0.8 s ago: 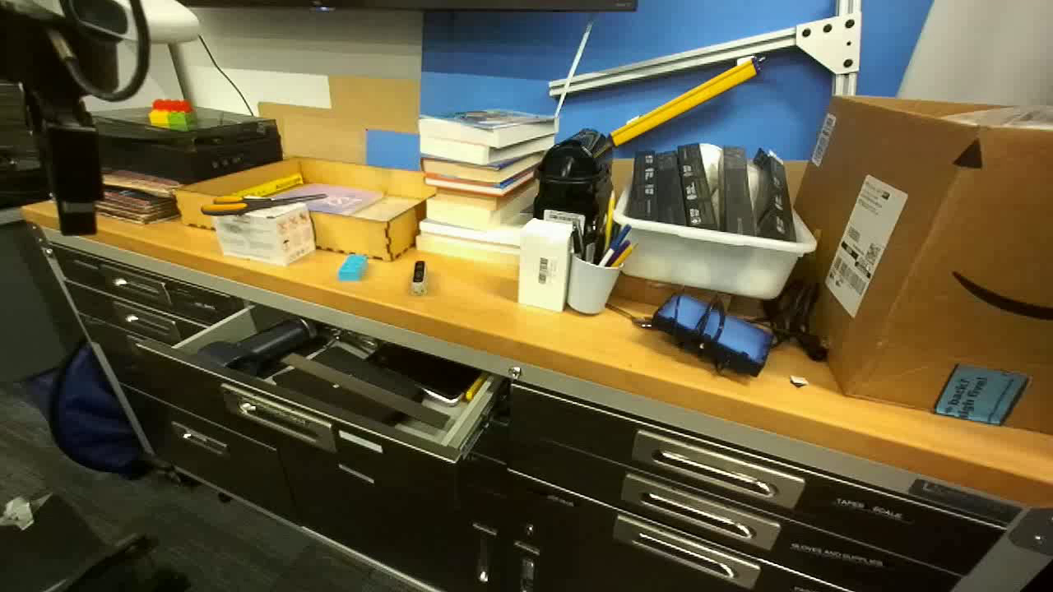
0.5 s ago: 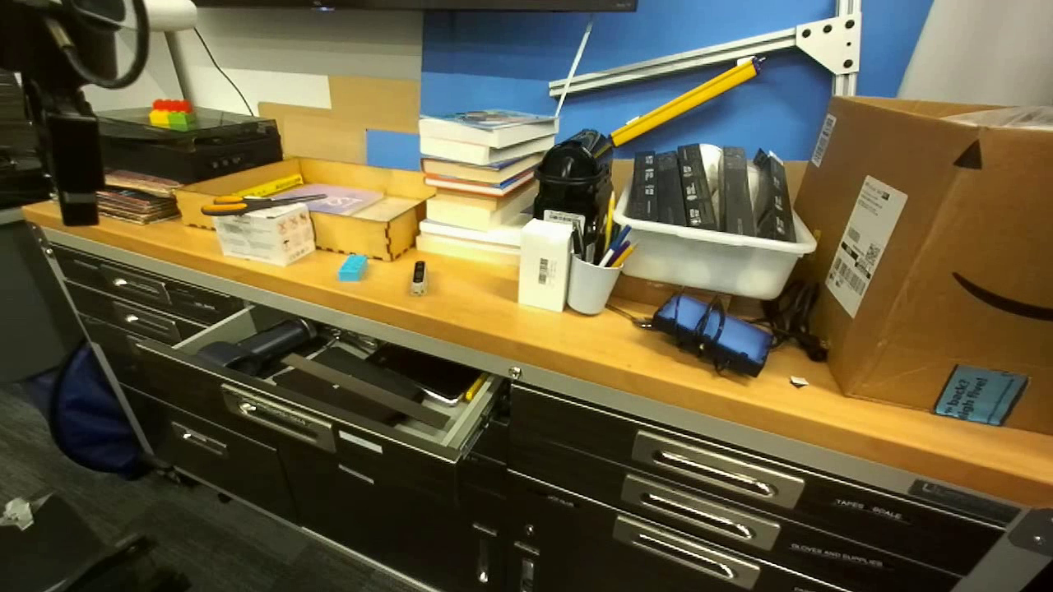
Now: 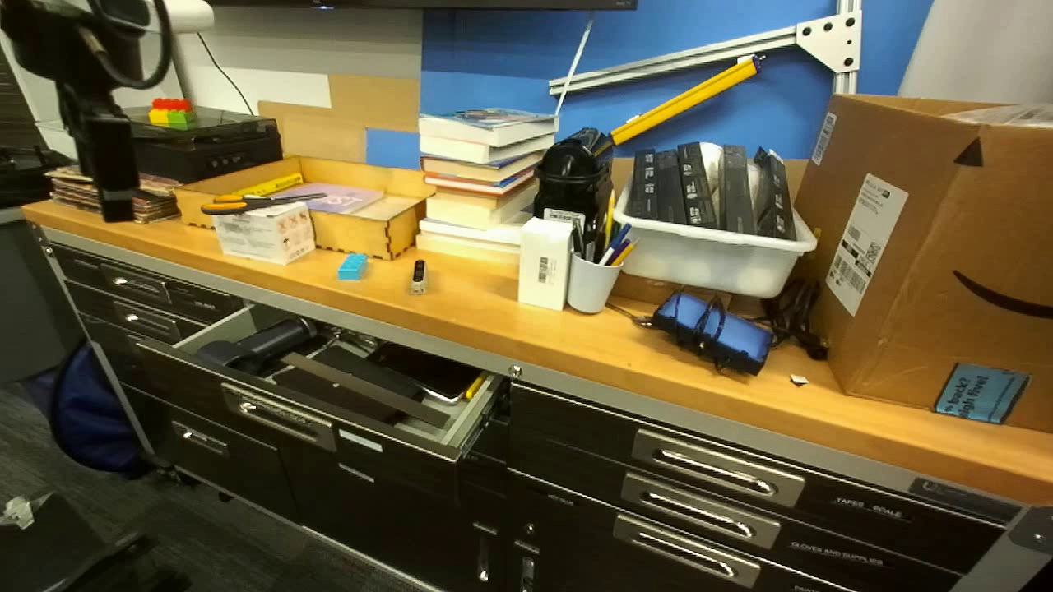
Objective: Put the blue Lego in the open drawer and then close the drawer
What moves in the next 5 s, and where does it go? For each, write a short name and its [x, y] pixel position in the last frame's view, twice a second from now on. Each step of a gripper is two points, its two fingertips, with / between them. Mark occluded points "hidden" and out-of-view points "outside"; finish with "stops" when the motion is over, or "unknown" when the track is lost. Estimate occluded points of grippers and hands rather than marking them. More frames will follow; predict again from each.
blue Lego brick: [352, 266] [352, 266] [352, 266] [352, 266] [349, 268] [342, 274] [312, 315] [304, 360] [304, 386] stops
gripper: [125, 221]/[104, 180] [254, 239]/[222, 223] [349, 248]/[314, 240] [359, 265]/[326, 257] [362, 277]/[343, 269] [350, 281]/[339, 275] [311, 323]/[304, 316] [295, 352]/[290, 339] [256, 360]/[256, 334] [189, 477]/[213, 433] [196, 479]/[223, 435]

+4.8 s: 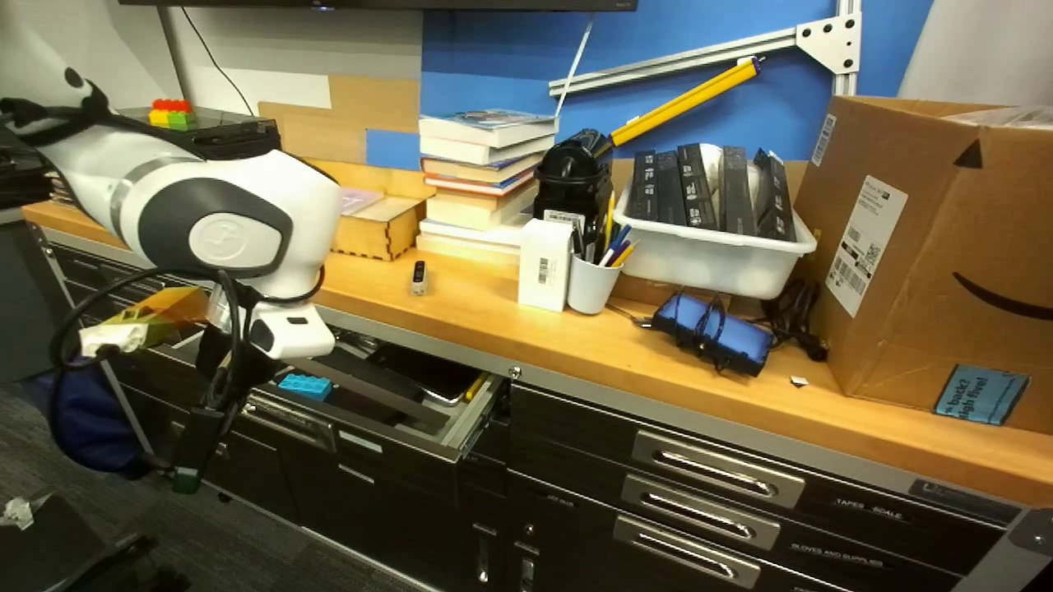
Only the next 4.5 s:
blue Lego brick: [304, 386] [312, 380] [330, 366] [357, 344] hidden hidden hidden hidden hidden hidden
black drawer with metal handle: [323, 388] [328, 386] [340, 381] [358, 372] [364, 368] stops
gripper: [186, 489]/[216, 443] [226, 453]/[240, 426] [270, 403]/[273, 397] [312, 368]/[313, 368] [318, 350]/[318, 349] [302, 357]/[311, 331] [245, 390]/[262, 348] [132, 409]/[155, 371] [168, 331]/[168, 319] [257, 274]/[227, 273]

